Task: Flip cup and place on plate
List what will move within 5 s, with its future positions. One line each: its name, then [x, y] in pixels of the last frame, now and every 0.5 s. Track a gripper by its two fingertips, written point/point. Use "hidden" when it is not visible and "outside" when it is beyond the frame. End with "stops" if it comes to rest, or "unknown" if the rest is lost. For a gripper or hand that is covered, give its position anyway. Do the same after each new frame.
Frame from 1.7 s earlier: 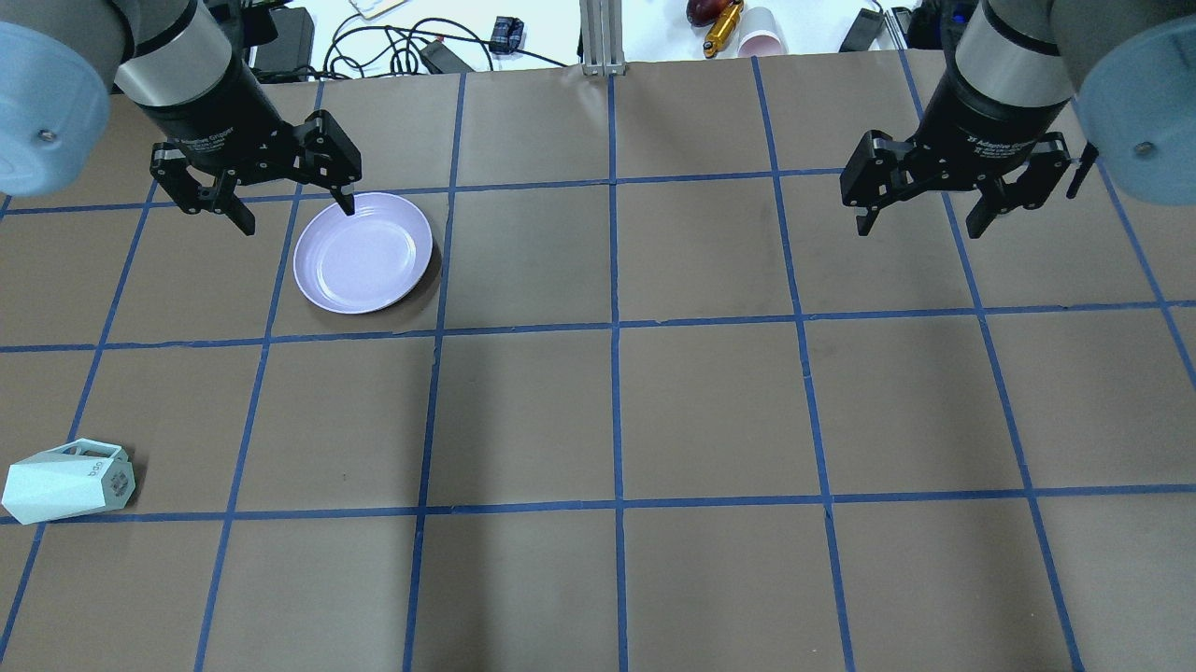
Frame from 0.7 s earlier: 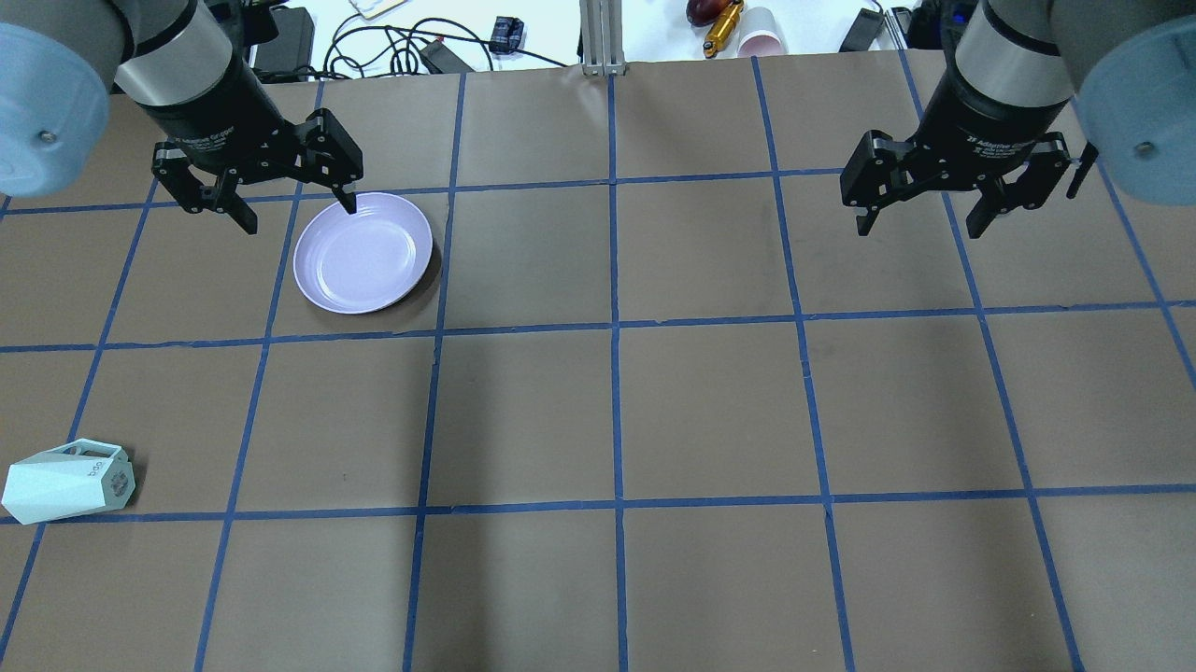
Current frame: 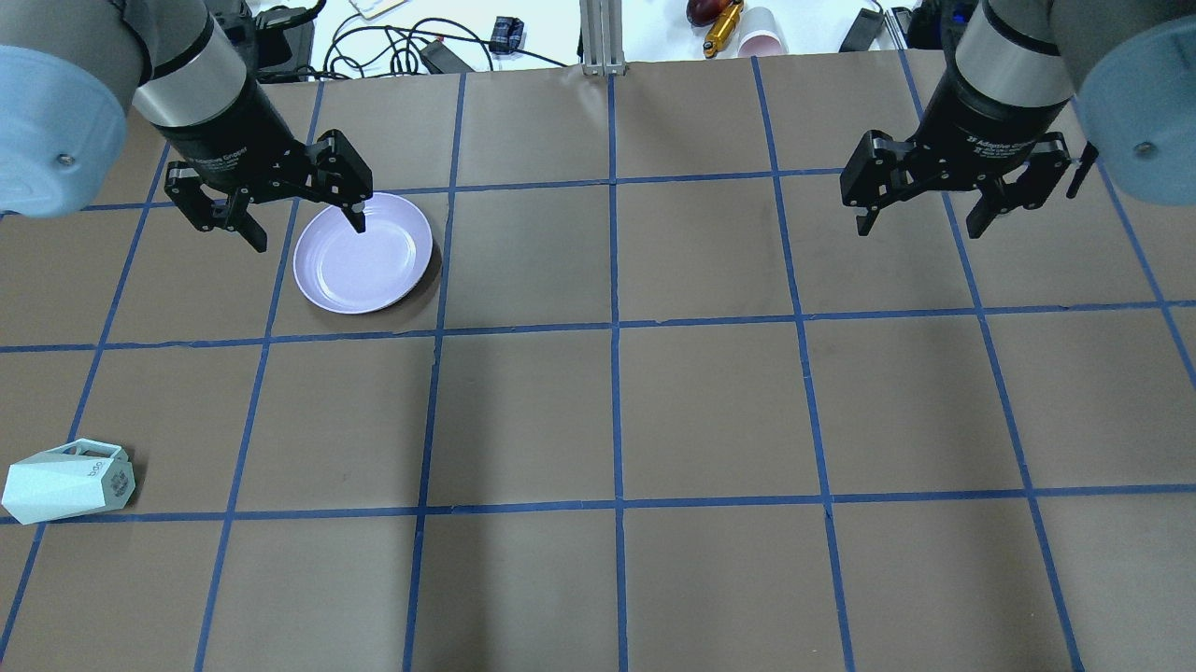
robot's left gripper: [270, 245]/[360, 227] [268, 245]/[357, 227] [203, 239]/[292, 215] [73, 252]/[158, 230] outside/[43, 279] outside outside outside [1, 471]/[28, 453] [29, 477]/[48, 456] [44, 484]/[60, 461]

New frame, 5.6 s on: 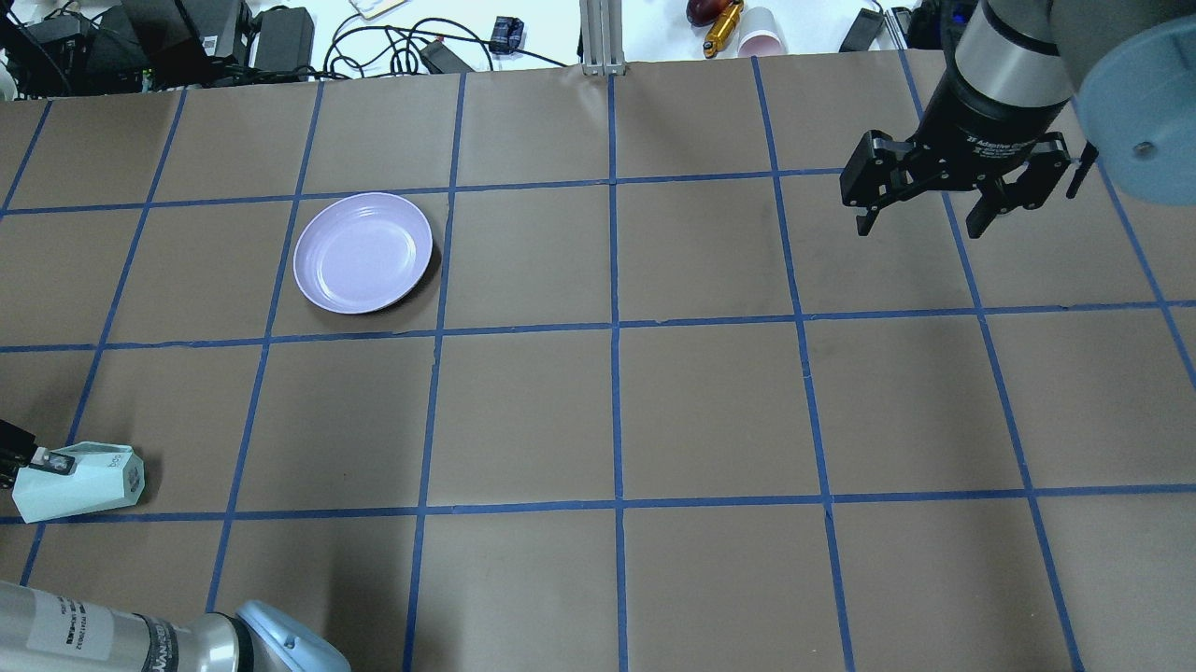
mint green faceted cup: [78, 482] [49, 455] [23, 382] [62, 289] [152, 240] [228, 211] [286, 216] [312, 223] [332, 240] stops
robot's left gripper: [66, 480]/[73, 469] [37, 437]/[39, 435] [7, 357]/[9, 356] [72, 256]/[75, 255] [189, 200]/[192, 200] [257, 190]/[260, 190] [313, 199]/[316, 199] [338, 214]/[340, 215] [355, 232]/[358, 233] [357, 228]/[373, 236] [314, 190]/[373, 209]

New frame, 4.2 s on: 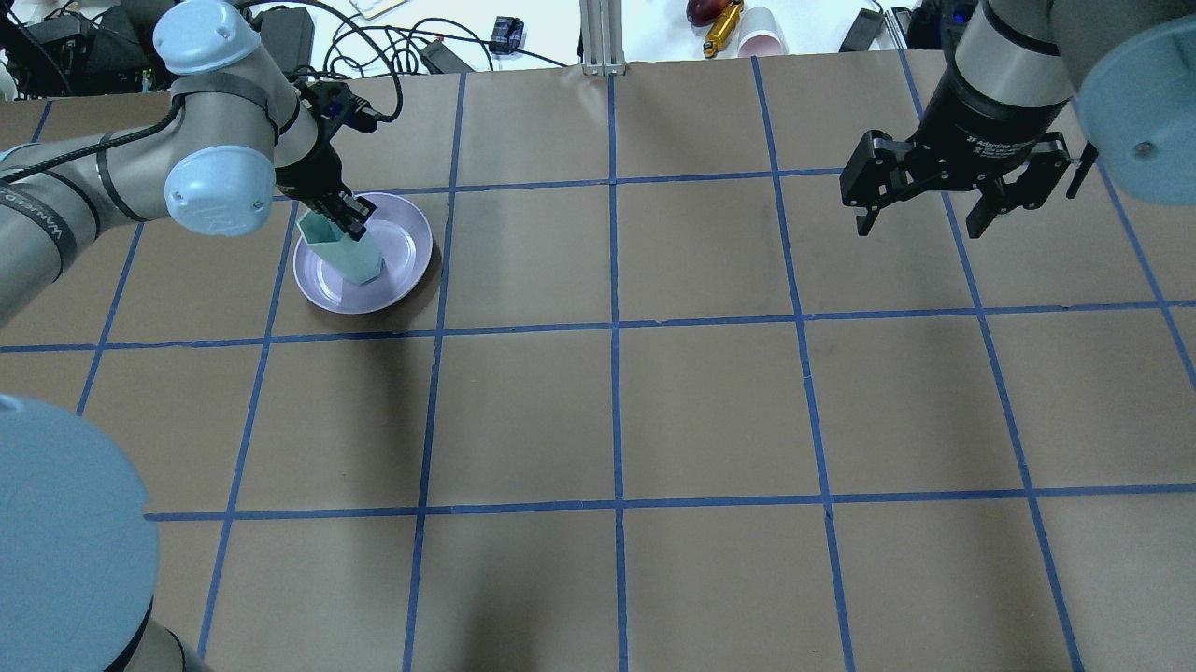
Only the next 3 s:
robot's left gripper: [358, 235]/[361, 236] [349, 217]/[379, 231] [293, 185]/[361, 194] [244, 176]/[326, 170] [253, 190]/[340, 181] [268, 206]/[356, 195] [265, 213]/[354, 202]

